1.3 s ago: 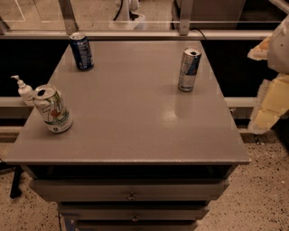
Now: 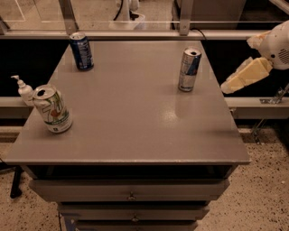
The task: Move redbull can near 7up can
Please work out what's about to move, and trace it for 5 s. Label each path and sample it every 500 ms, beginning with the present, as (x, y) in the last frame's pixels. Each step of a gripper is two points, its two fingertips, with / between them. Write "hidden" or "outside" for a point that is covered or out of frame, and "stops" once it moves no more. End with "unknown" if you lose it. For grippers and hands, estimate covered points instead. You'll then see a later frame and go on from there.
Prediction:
silver and blue Red Bull can: (189, 70) (189, 70) (189, 70) (189, 70) (186, 71) (183, 69) (179, 67) (176, 68) (159, 69) (129, 69) (105, 74)
robot gripper: (224, 89)/(248, 42) (210, 86)/(235, 50) (195, 87)/(218, 59) (180, 85)/(199, 60) (173, 78)/(183, 61) (170, 74)/(179, 59) (167, 69)/(174, 56) (164, 70)/(171, 57) (148, 72)/(155, 57) (117, 72)/(124, 58) (92, 78)/(99, 63)

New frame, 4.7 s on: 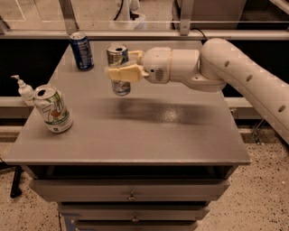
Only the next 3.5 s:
silver and blue Red Bull can: (119, 69) (101, 77) (88, 86) (82, 90) (78, 91) (78, 96) stops
robot gripper: (107, 72)/(114, 58) (87, 81)/(95, 66) (75, 92)/(81, 75) (70, 97)/(75, 79) (65, 97)/(71, 80) (68, 107)/(72, 77) (77, 121)/(75, 70) (98, 111)/(97, 61)

